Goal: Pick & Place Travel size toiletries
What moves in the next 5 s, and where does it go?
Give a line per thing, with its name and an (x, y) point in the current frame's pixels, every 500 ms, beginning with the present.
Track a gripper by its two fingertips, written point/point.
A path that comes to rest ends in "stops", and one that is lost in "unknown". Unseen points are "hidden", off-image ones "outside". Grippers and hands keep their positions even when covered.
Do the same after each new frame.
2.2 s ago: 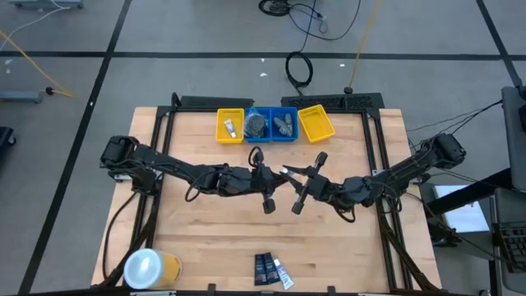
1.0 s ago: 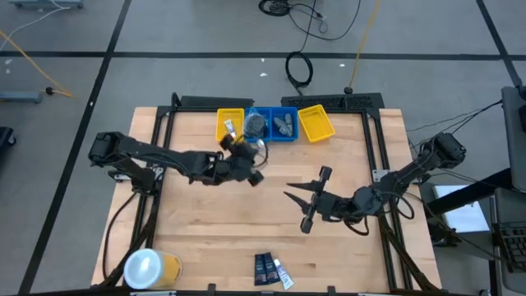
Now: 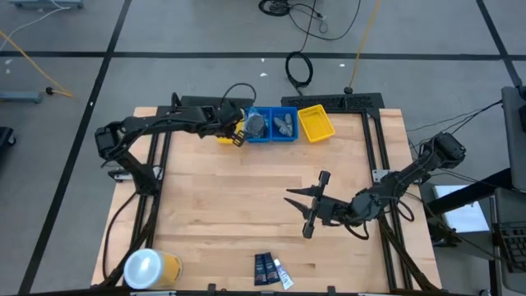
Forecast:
robot's left gripper: (232, 129)/(232, 129) (230, 132)/(230, 132) (229, 131)/(230, 132) (229, 131)/(232, 134) (239, 142)/(242, 145) (248, 170)/(250, 174) (253, 189)/(254, 193) (252, 194)/(253, 198) stops
robot's right gripper: (284, 197)/(286, 190) (284, 197)/(286, 190) (284, 197)/(286, 190) (283, 201)/(285, 194) (283, 232)/(282, 226) (286, 254)/(285, 249) (284, 262)/(284, 257) stops

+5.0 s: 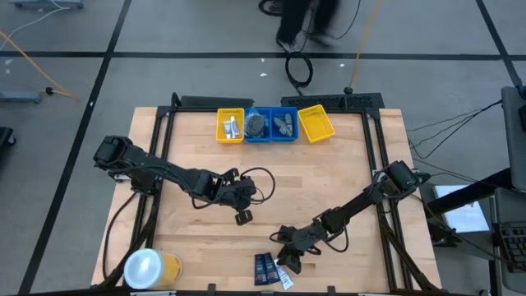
robot's right gripper: (280, 261)/(281, 255) (280, 261)/(281, 255) (278, 260)/(280, 254) (279, 260)/(281, 254) (281, 258)/(284, 253) (280, 257)/(280, 257) (275, 248)/(275, 248) (279, 266)/(279, 263) (264, 293)/(262, 287) (275, 294)/(275, 289) (275, 278)/(276, 273)

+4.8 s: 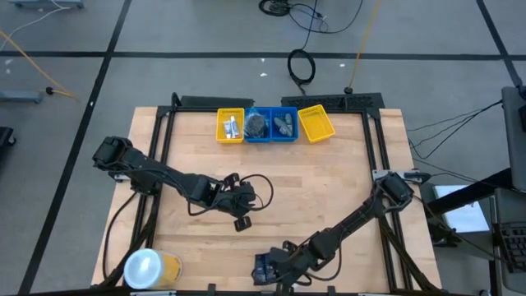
white and lavender toothpaste tube: hidden (287, 277) (287, 277) (287, 277) hidden hidden (279, 231) (285, 215) (282, 197) (277, 188) (276, 187)
robot's left gripper: (253, 200)/(254, 205) (253, 201)/(254, 205) (253, 201)/(254, 205) (253, 201)/(254, 205) (253, 201)/(254, 205) (253, 201)/(254, 205) (259, 200)/(260, 204) (274, 200)/(275, 205) (279, 201)/(279, 206) (280, 196)/(281, 201) (280, 188)/(281, 193)
robot's right gripper: (274, 282)/(275, 276) (275, 277)/(277, 271) (278, 270)/(280, 264) (280, 270)/(282, 264) (282, 270)/(284, 265) (281, 266)/(282, 263) (272, 243)/(273, 240) (281, 208)/(283, 205) (276, 192)/(278, 189) (271, 183)/(274, 180) (269, 181)/(272, 178)

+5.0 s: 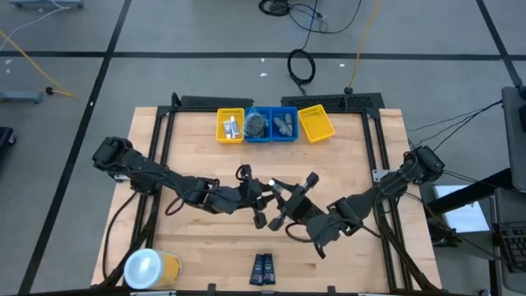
white and lavender toothpaste tube: (276, 187) (274, 186) (272, 185) (263, 178) (241, 156) (233, 124) (233, 123) (234, 124) (237, 125) stops
robot's left gripper: (280, 188)/(281, 193) (281, 187)/(282, 191) (281, 190)/(281, 190) (270, 179)/(270, 179) (241, 155)/(241, 155) (233, 138)/(233, 138) (227, 134)/(227, 134) (226, 130)/(226, 130) (224, 129)/(227, 130) (237, 155)/(238, 160) (242, 208)/(241, 213)
robot's right gripper: (270, 182)/(272, 179) (268, 182)/(271, 179) (268, 183)/(270, 179) (272, 190)/(279, 182) (281, 218)/(286, 210) (286, 231)/(290, 223) stops

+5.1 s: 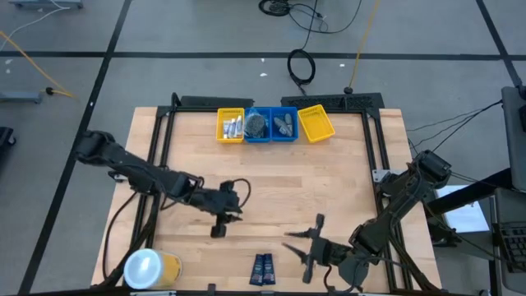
navy toiletry tube: (257, 270) (257, 270) (257, 270) (257, 270) hidden hidden hidden hidden (268, 266) (270, 264) (270, 261)
navy toiletry tube: (269, 269) (269, 269) (269, 269) (269, 269) (269, 269) (269, 269) (272, 269) (275, 269) (277, 268) (279, 268) (282, 267)
robot's left gripper: (243, 213)/(242, 219) (250, 240)/(247, 246) (258, 255)/(256, 260) (261, 269)/(257, 273) (261, 260)/(256, 263) (262, 260)/(257, 262) (261, 263)/(256, 265) (263, 262)/(258, 264) (268, 260)/(261, 262) (273, 256)/(264, 258) (271, 254)/(263, 257)
robot's right gripper: (283, 239)/(286, 231) (278, 251)/(279, 243) (278, 251)/(279, 243) (278, 250)/(279, 242) (279, 250)/(280, 242) (279, 249)/(280, 241) (278, 247)/(279, 239) (278, 249)/(279, 241) (278, 249)/(279, 241) (279, 252)/(279, 244) (280, 260)/(280, 252)

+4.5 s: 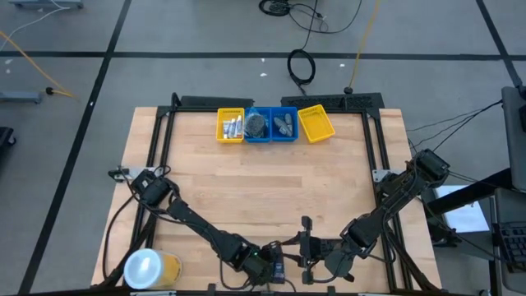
navy toiletry tube: (270, 264) (270, 261) (270, 258) (268, 247) (266, 237) (266, 237) (266, 237) (267, 234) (270, 218) (286, 163) (308, 137)
navy toiletry tube: (279, 268) (282, 267) (285, 266) stops
robot's left gripper: (273, 256)/(264, 258) (271, 254)/(263, 257) (267, 249)/(262, 252) (262, 231)/(258, 235) (259, 225)/(256, 230) (262, 230)/(259, 235) (263, 229)/(260, 234) (265, 222)/(261, 230) (254, 205)/(252, 215) (250, 214)/(249, 223) (256, 215)/(256, 225)
robot's right gripper: (279, 252)/(279, 244) (280, 260)/(280, 252) (280, 260)/(280, 252) (281, 261)/(280, 252) (280, 260)/(280, 252) (278, 245)/(279, 237) (277, 244)/(277, 239) (277, 241)/(277, 241) (279, 225)/(279, 225) (291, 171)/(291, 171) (311, 135)/(311, 135)

